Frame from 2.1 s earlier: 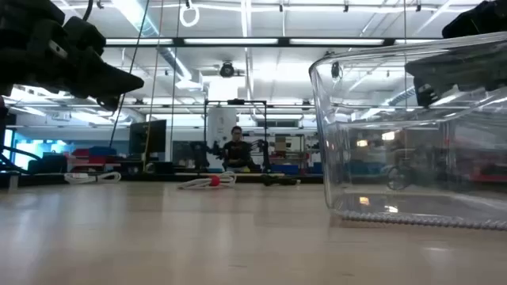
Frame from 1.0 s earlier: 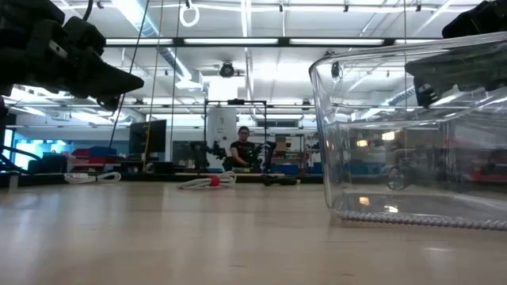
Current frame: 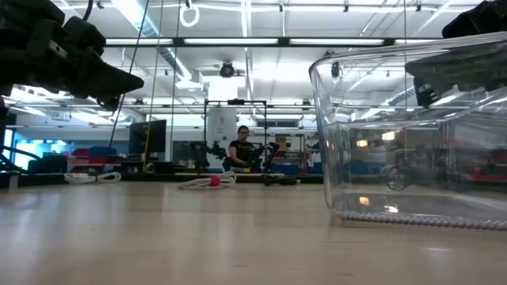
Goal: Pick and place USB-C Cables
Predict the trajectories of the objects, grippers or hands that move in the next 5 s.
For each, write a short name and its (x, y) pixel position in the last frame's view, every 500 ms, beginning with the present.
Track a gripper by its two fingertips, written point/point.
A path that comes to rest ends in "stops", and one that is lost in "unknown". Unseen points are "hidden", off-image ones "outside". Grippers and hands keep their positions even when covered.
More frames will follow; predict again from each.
robot's left gripper: (144, 85)/(143, 84) (144, 85)/(143, 83) (146, 37)/(144, 35) outside outside outside outside stops
robot's right gripper: (405, 70)/(405, 70) (405, 70)/(405, 70) (405, 70)/(405, 70) (405, 70)/(405, 70) (405, 31)/(404, 32) outside (369, 37)/(373, 45) (373, 92)/(374, 92) (402, 125)/(399, 121) (418, 153)/(417, 151) (422, 174)/(422, 171)

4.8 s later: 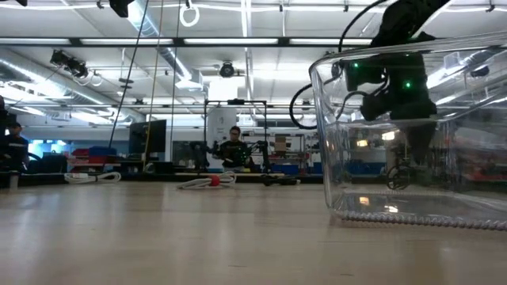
coiled black cable: (401, 176) (401, 176) (400, 175) (396, 157) (372, 96) (369, 59) (381, 79) (390, 120) (400, 162) (399, 178) (396, 178)
robot's right gripper: (419, 165)/(419, 162) (421, 183)/(420, 179) (414, 184)/(414, 180) (406, 161)/(406, 161) (357, 88)/(357, 89) (363, 44)/(363, 46) (370, 28)/(362, 30) (398, 61)/(389, 62) (400, 65)/(381, 68) (369, 79)/(350, 79) (329, 79)/(325, 75)

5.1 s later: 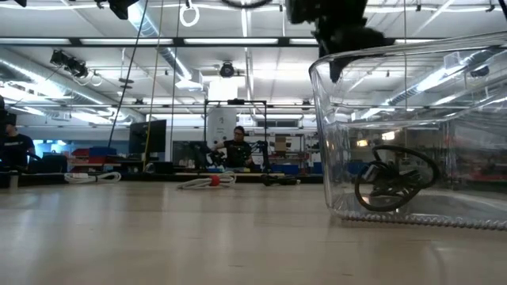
robot's right gripper: (326, 85)/(323, 81) (310, 114)/(311, 112) (359, 131)/(363, 129) (402, 145)/(406, 143) (412, 160)/(419, 156) (410, 166)/(422, 159) (416, 172)/(427, 163) (417, 174)/(428, 165) (422, 175)/(427, 171) (424, 175)/(427, 172) (419, 179)/(427, 171)

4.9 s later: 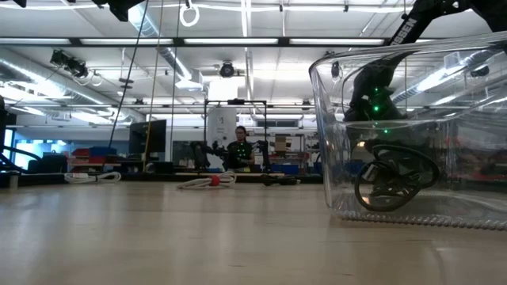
black cable with red strap: (428, 180) (428, 180) (428, 180) (416, 166) (386, 124) (368, 86) (352, 45) (353, 35) (390, 65) (421, 94) (435, 122)
robot's right gripper: (422, 178)/(429, 171) (420, 179)/(425, 174) (422, 178)/(422, 177) (414, 165)/(414, 165) (369, 118)/(369, 118) (334, 72)/(334, 72) (345, 20)/(345, 20) outside (404, 41)/(403, 41) (432, 63)/(429, 63) (413, 69)/(396, 69)

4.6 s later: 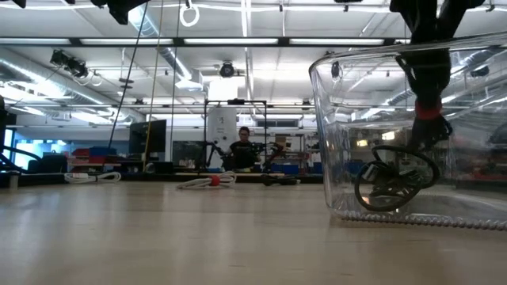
black cable with red strap: (426, 99) (437, 128) (448, 157) (459, 186) stops
white cable with red strap: (208, 181) (208, 181) (208, 181) (208, 181) (208, 181) (208, 181) (208, 181) (208, 181) (207, 181) (208, 181) (215, 168)
robot's left gripper: outside outside outside (159, 1)/outside (161, 14)/(159, 5) (186, 61)/(188, 60) (203, 134)/(207, 133) (207, 152)/(211, 152) (196, 179)/(200, 180) (199, 185)/(202, 186) (210, 169)/(210, 169)
robot's right gripper: (433, 68)/(428, 67) (413, 69)/(393, 69) (303, 55)/(297, 50) (224, 55)/(232, 55) (249, 99)/(255, 99) (255, 106)/(261, 108) (292, 128)/(299, 125) (296, 133)/(302, 129) (296, 133)/(302, 129) (296, 132)/(302, 129) (309, 126)/(314, 120)

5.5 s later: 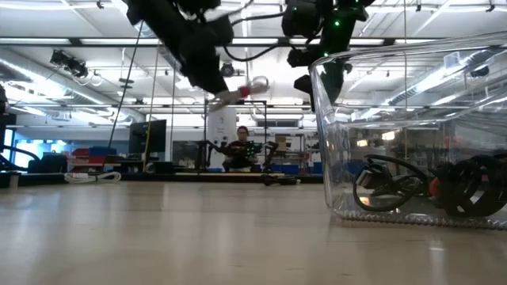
white cable with red strap: (238, 93) (227, 9) hidden hidden hidden hidden hidden hidden (278, 13) (374, 20) (390, 81)
robot's left gripper: (231, 100)/(231, 99) (237, 12)/(237, 11) outside outside outside outside outside outside (220, 21)/(221, 20) (218, 30)/(221, 30) (218, 30)/(221, 30)
robot's right gripper: (314, 112)/(319, 107) (299, 103)/(305, 100) outside/(281, 4) outside outside outside outside outside outside outside (368, 52)/(368, 58)

